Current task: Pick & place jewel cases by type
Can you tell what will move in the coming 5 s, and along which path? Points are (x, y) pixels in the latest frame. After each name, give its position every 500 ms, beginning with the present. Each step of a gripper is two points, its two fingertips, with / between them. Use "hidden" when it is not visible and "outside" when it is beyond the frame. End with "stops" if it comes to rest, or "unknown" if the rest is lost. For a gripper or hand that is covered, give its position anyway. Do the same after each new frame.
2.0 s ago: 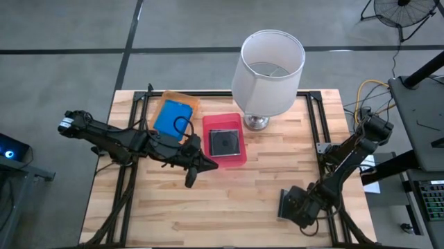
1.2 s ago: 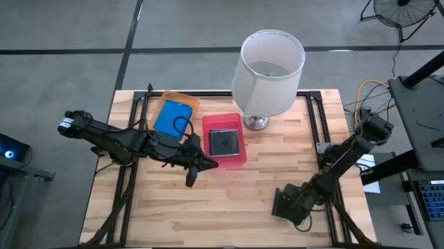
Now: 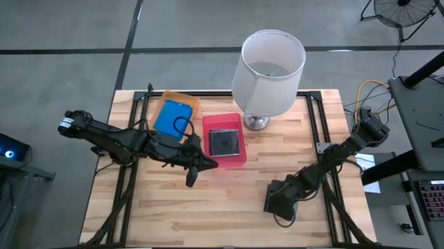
black CD jewel case: (282, 201) (282, 201) (274, 209) (264, 207) stops
robot's left gripper: (218, 165)/(218, 165) (217, 165)/(217, 165) (217, 165)/(217, 165) (217, 165)/(217, 165) (217, 165)/(217, 165) (210, 176)/(210, 176) (210, 182)/(210, 182) (214, 192)/(214, 192) (220, 195)/(220, 195) (224, 196)/(224, 196) (226, 196)/(226, 196)
robot's right gripper: (282, 205)/(282, 205) (294, 201)/(294, 201) (288, 208)/(288, 208) (272, 207)/(272, 206) (264, 208)/(264, 208) (261, 208)/(261, 208) (266, 209)/(266, 209) (284, 211)/(284, 211) (286, 209)/(286, 209) stops

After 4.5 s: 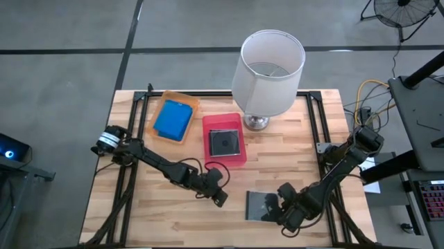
black CD jewel case: (262, 206) (262, 206) (262, 206) (262, 206) (262, 206) (262, 206) (262, 206) (262, 206) (258, 205) (253, 203) (250, 203)
robot's left gripper: (224, 196)/(224, 196) (226, 196)/(226, 196) (221, 197)/(223, 199) (225, 200)/(231, 200) (232, 203)/(238, 204) stops
robot's right gripper: (287, 208)/(287, 208) (287, 208)/(287, 208) (287, 209)/(287, 209) (287, 211)/(287, 211) (287, 213)/(287, 213) (287, 214)/(287, 214) (289, 213)/(289, 213) (286, 214)/(286, 214) (284, 215)/(284, 215) (272, 210)/(272, 210) (269, 215)/(269, 215)

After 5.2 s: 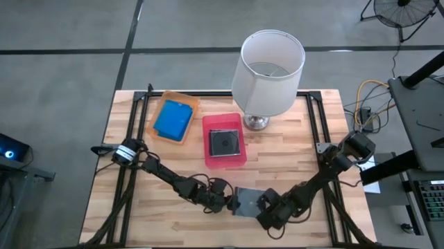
robot's left gripper: (231, 203)/(239, 205) (231, 203)/(239, 205) (232, 203)/(240, 205) (233, 205)/(242, 207) (233, 209)/(242, 210) (234, 208)/(242, 210) (237, 210)/(245, 211) (242, 209)/(250, 210) (244, 209)/(252, 211) (248, 206)/(256, 208) (249, 206)/(256, 208)

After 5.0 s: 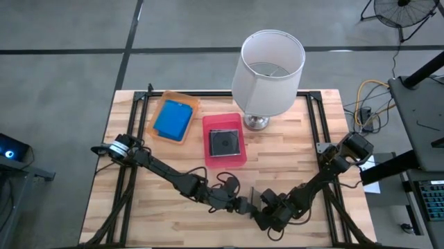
black CD jewel case: (256, 204) (255, 203) (255, 203) (254, 202) (254, 202) (253, 201) (253, 201) (253, 201) (251, 198) (246, 193) (242, 187)
robot's left gripper: (249, 206)/(256, 208) (249, 206)/(256, 208) (249, 206)/(256, 208) (249, 205)/(257, 207) (249, 205)/(256, 207) (249, 205)/(256, 207) (249, 205)/(256, 207) (249, 204)/(256, 206) (249, 203)/(256, 206) (249, 204)/(256, 207) (246, 191)/(254, 198)
robot's right gripper: (259, 211)/(259, 211) (256, 209)/(256, 209) (255, 208)/(255, 208) (253, 206)/(253, 206) (251, 206)/(251, 206) (250, 205)/(250, 205) stops

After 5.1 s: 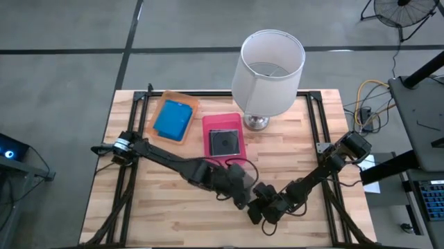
robot's left gripper: (239, 187)/(247, 195) (226, 178)/(234, 187) (211, 184)/(217, 193) (211, 183)/(218, 191) (215, 191)/(223, 198) (219, 183)/(226, 188) (222, 186)/(230, 190) (220, 196)/(228, 199) (219, 189)/(228, 191) (220, 186)/(229, 188) (217, 187)/(226, 188)
robot's right gripper: (247, 205)/(247, 205) (248, 206)/(248, 206) (251, 210)/(251, 210) (258, 199)/(258, 199) (256, 193)/(256, 193) (257, 193)/(257, 193) (258, 193)/(258, 193) (268, 196)/(268, 196) (267, 196)/(267, 196) (267, 194)/(267, 194) (263, 191)/(263, 191)

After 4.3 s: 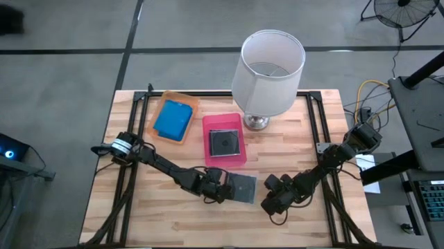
robot's left gripper: (220, 187)/(229, 189) (217, 185)/(227, 187) (217, 187)/(227, 188) (218, 187)/(227, 188) (221, 187)/(230, 187) (222, 186)/(231, 187) (222, 187)/(231, 187) (222, 186)/(231, 186) (225, 185)/(234, 185) (231, 184)/(240, 184) (231, 186)/(239, 186)
robot's right gripper: (268, 195)/(268, 195) (264, 192)/(264, 192) (261, 190)/(261, 190) (255, 187)/(255, 187) (254, 188)/(254, 188) (253, 188)/(253, 188) stops

